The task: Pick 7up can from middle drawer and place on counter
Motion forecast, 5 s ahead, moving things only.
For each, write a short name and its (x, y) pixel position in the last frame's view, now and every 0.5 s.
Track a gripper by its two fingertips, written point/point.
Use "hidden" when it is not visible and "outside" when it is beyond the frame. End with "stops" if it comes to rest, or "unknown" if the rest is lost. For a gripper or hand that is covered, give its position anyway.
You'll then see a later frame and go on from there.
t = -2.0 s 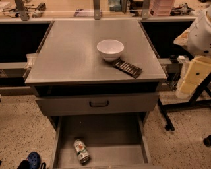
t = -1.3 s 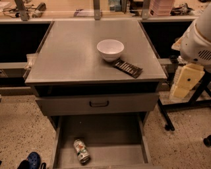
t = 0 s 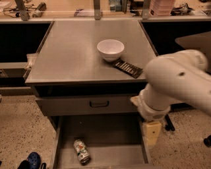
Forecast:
robot gripper with yellow fingers: (151, 146)/(145, 133) (145, 151)/(125, 138) (140, 156)/(106, 142) (136, 158)/(92, 146) (135, 156)/(91, 148) (130, 154)/(88, 152) (121, 149)/(80, 158) (120, 143)/(81, 151) (115, 136)/(79, 144) (108, 129)/(76, 137) (101, 132)/(71, 140)

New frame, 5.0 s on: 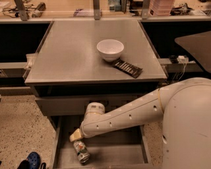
7up can: (82, 151) (82, 151) (82, 151) (82, 151) (82, 151) (82, 151) (83, 152) (82, 152) (80, 144) (78, 132) (76, 120)
robot gripper with yellow fingers: (101, 132)/(71, 140) (99, 134)/(70, 143) (95, 137)/(67, 146) (96, 140)/(68, 149) (97, 142)/(69, 151) (96, 145)/(71, 152) (90, 147)/(76, 152) (88, 147)/(76, 152) (86, 140)/(74, 144) (84, 128)/(71, 133) (81, 117)/(69, 121)

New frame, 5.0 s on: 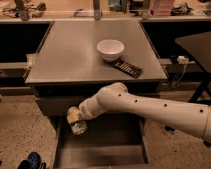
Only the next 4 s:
7up can: (76, 120) (79, 120) (74, 120) (67, 117) (61, 106) (62, 85) (57, 66) (63, 64) (70, 61)
robot gripper with yellow fingers: (81, 117)/(69, 121) (83, 117)/(71, 121) (78, 116)/(66, 123) (70, 112)/(58, 121) (63, 102)/(53, 113) (65, 80)/(52, 92) (62, 61)/(45, 71) (69, 59)/(53, 66) (76, 58)/(60, 61)

